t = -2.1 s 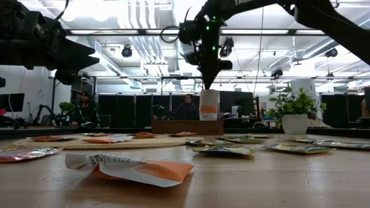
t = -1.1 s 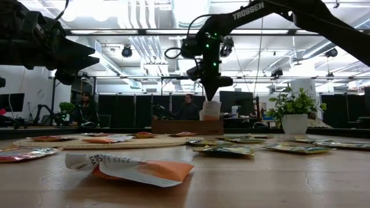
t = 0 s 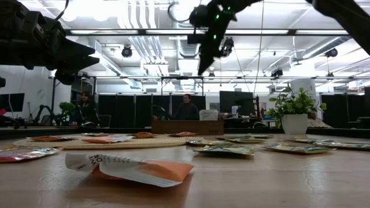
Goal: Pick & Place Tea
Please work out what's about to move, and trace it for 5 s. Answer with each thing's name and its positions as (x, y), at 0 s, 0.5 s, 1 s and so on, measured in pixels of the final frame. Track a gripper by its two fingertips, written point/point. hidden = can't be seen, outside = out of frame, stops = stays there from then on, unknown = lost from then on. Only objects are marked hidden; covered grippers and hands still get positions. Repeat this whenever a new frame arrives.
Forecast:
robot's right gripper: (198, 76)/(198, 76) (188, 46)/(188, 46) (170, 42)/(170, 42) (158, 55)/(158, 55) (152, 81)/(152, 87) (138, 94)/(138, 101) (134, 111)/(137, 120) (132, 126)/(135, 133) (128, 133)/(130, 135) (130, 133)/(134, 136) (132, 138)/(135, 139)

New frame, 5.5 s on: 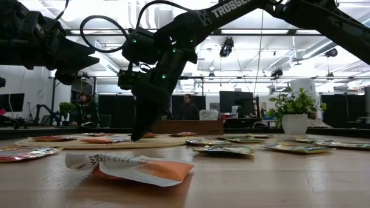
white and orange tea packet: (106, 139) (105, 139) (105, 139) (104, 139) (103, 137) (104, 135) (105, 116) (136, 96) (171, 77) (199, 80) (210, 87)
robot's right gripper: (135, 142)/(137, 141) (137, 140)/(137, 140) (133, 135)/(133, 134) (129, 130)/(130, 130) (125, 139)/(127, 139) (127, 141)/(128, 141) (124, 114)/(124, 114) (151, 93)/(151, 93) (181, 76)/(181, 76) (208, 77)/(208, 77) (218, 85)/(218, 85)

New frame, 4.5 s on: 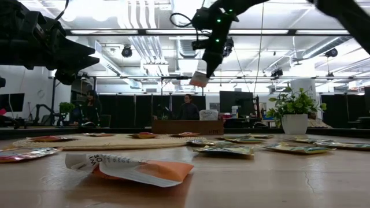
white and orange tea packet: (199, 80) (210, 87) (210, 96) (209, 105) (209, 113) (207, 114) hidden hidden hidden hidden hidden
robot's right gripper: (208, 77)/(208, 77) (218, 85)/(218, 85) (215, 97)/(215, 97) (214, 105)/(214, 105) (215, 110)/(215, 110) (212, 111)/(212, 111) (212, 112)/(211, 109) (203, 87)/(203, 83) (179, 55)/(180, 52) (166, 7)/(167, 13) outside

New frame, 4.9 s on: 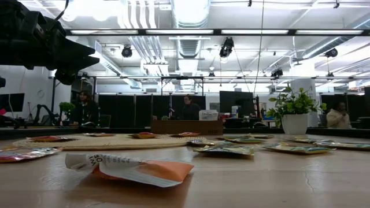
robot's left gripper: (97, 62)/(93, 55) (97, 61)/(94, 54) (98, 55)/(95, 43) (100, 57)/(100, 46) (98, 39)/(95, 28) outside outside outside outside outside outside

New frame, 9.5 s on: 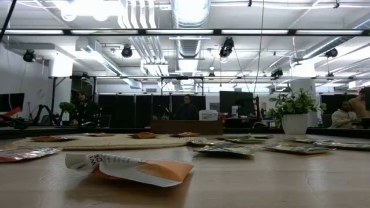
white and orange tea packet: hidden hidden hidden hidden hidden hidden (185, 6) (194, 16) (204, 32) (208, 51) (208, 70)
robot's right gripper: outside outside outside outside outside outside (180, 3)/(180, 3) (190, 13)/(190, 13) (201, 29)/(201, 29) (208, 46)/(208, 46) (203, 66)/(203, 66)

